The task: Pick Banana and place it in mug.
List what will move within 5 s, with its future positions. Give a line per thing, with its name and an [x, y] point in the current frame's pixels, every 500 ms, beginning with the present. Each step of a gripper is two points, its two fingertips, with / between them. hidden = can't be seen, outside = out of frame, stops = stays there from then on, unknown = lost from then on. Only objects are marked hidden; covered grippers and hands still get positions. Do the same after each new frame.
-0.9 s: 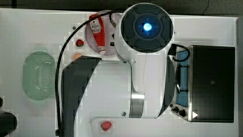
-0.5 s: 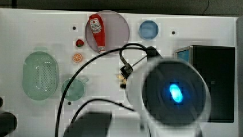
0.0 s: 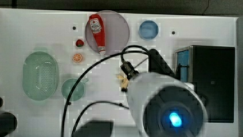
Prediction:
yellow peeled toy banana: [125, 81] [125, 81] hidden [125, 81] [125, 81] [126, 80] [127, 80] [129, 76] [113, 77] [80, 86] [65, 90]
gripper: [146, 93]/[129, 72] [138, 89]/[126, 74] [134, 90]/[123, 78] [135, 87]/[124, 75] [131, 85]/[123, 77] [130, 83]/[124, 77] [132, 83]/[126, 77] [139, 83]/[132, 75] [113, 84]/[105, 75] [67, 99]/[60, 91] [62, 97]/[56, 89]

